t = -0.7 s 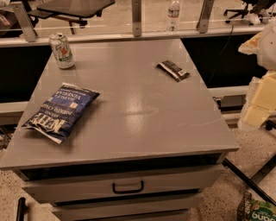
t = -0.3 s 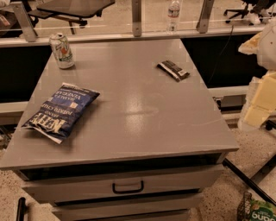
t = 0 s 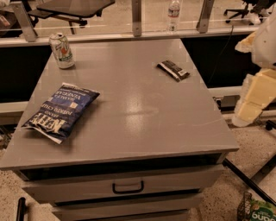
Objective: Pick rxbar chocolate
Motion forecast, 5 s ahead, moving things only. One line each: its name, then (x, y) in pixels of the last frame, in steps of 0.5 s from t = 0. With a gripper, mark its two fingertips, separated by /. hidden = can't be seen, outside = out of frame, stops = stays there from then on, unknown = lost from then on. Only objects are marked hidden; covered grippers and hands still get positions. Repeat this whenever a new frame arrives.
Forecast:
robot gripper: (238, 124)/(235, 118) (208, 110)/(206, 105) (194, 101)/(194, 97) (192, 97)/(191, 93) (187, 86)/(187, 82) (178, 70)/(179, 66) (168, 67)/(169, 63) (161, 72)/(163, 67) (159, 75)/(163, 68) (159, 74)/(163, 68) (160, 71)/(164, 66)

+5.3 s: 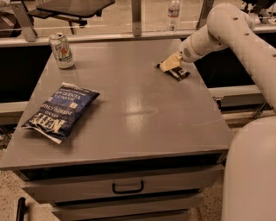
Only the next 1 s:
dark chocolate rxbar: (173, 71) (175, 68) (180, 58)
robot gripper: (162, 69)/(164, 65) (163, 66)/(166, 62) (169, 56)/(171, 52)

